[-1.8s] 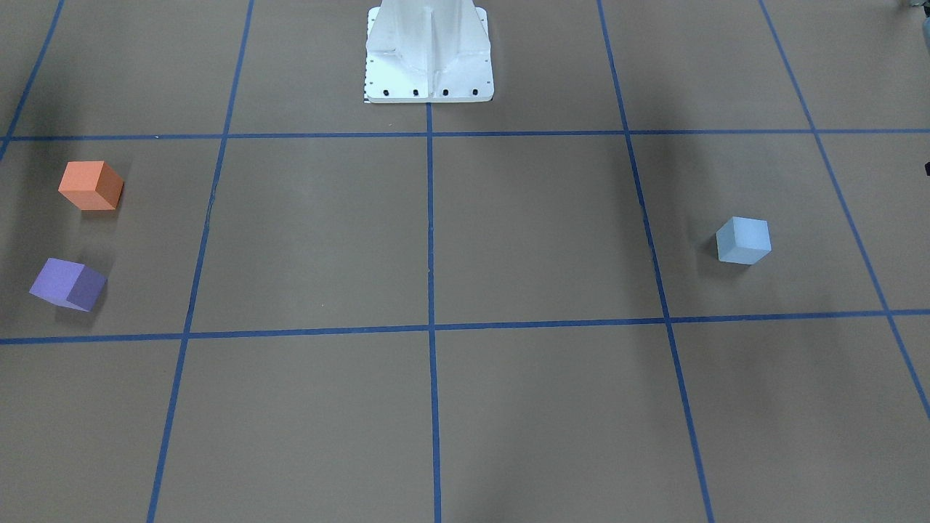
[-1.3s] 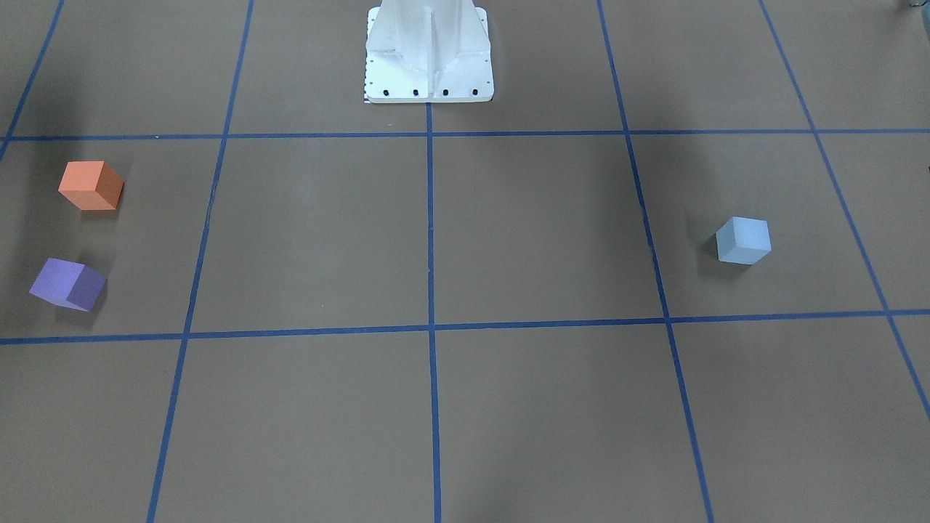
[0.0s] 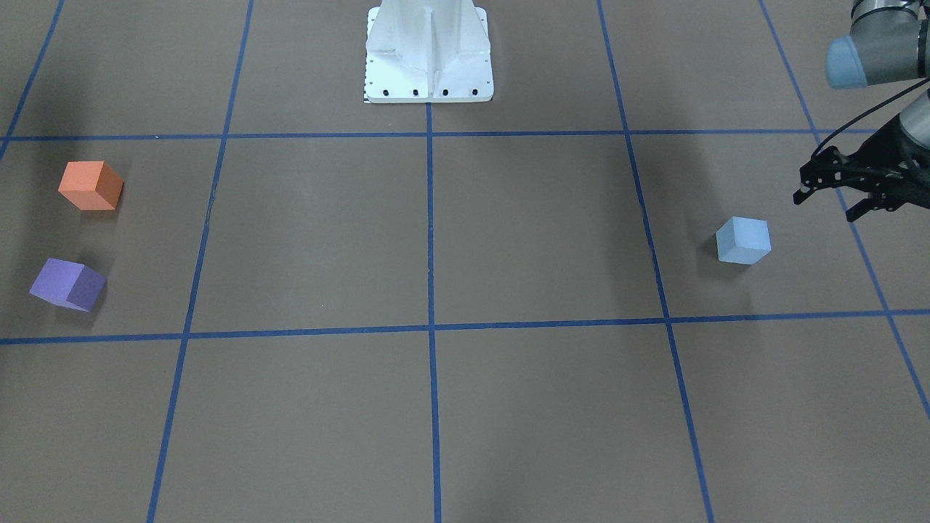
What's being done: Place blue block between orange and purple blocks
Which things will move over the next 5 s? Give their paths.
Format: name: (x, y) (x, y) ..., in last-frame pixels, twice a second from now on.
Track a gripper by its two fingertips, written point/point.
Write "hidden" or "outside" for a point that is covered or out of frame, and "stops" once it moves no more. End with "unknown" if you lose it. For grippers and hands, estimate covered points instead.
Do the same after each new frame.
light blue block: (743, 240) (743, 240) (743, 241) (734, 244) (716, 248) (586, 258) (477, 265) (462, 263) (448, 260) (437, 259) (437, 259)
robot's left gripper: (850, 218)/(799, 201) (793, 234)/(744, 222) (766, 249)/(718, 241) (754, 256)/(719, 250) (724, 260)/(692, 253) (607, 271)/(574, 264) (483, 276)/(451, 273) (456, 267)/(416, 265) (468, 262)/(416, 256) (577, 281)/(518, 270) (705, 264)/(648, 261)
robot's right gripper: outside outside outside outside outside outside outside outside outside (4, 162)/outside (256, 185)/(203, 217)

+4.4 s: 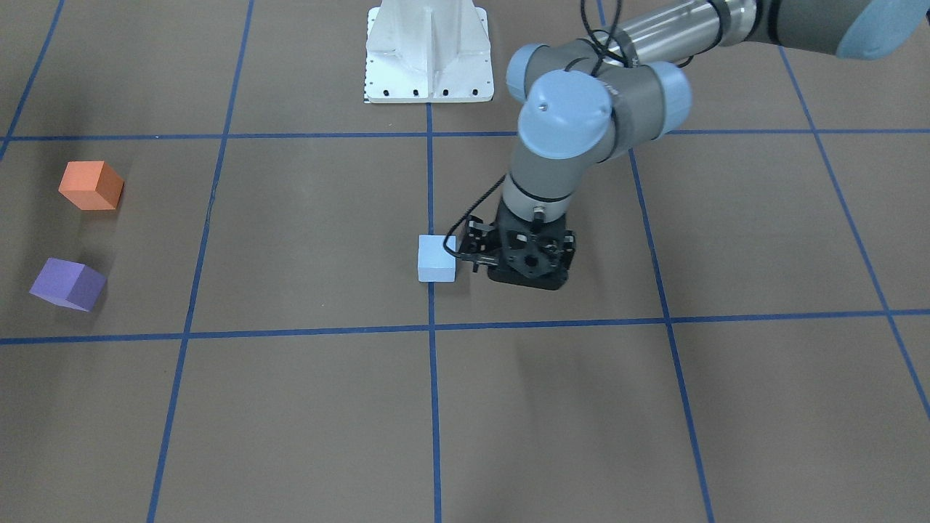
light blue block: (437, 259) (437, 259) (437, 259) (437, 259) (437, 259) (437, 259) (436, 260) (420, 265) (317, 266) (203, 261) (145, 249)
robot's left gripper: (537, 275)/(480, 265) (672, 265)/(614, 259) (812, 257)/(752, 254) outside outside outside outside outside stops
robot's right gripper: outside (199, 181)/(146, 215) (362, 192)/(303, 213) (430, 226)/(372, 236) (459, 249)/(405, 252) (464, 257)/(412, 258) (456, 265)/(415, 265) (443, 271)/(409, 271) (342, 272)/(303, 275) (209, 260)/(168, 266) (113, 239)/(71, 244)

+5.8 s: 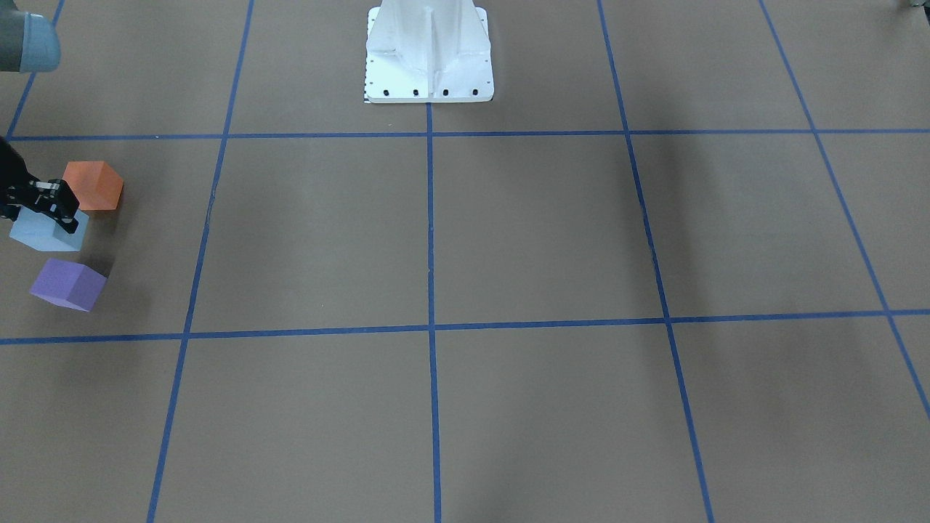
light blue block: (49, 228) (62, 229) (75, 229) (80, 229) stops
robot's right gripper: (71, 231)/(33, 230) (89, 226)/(52, 225) (95, 234)/(60, 234) (105, 234)/(66, 235) (91, 222)/(35, 224) outside outside stops

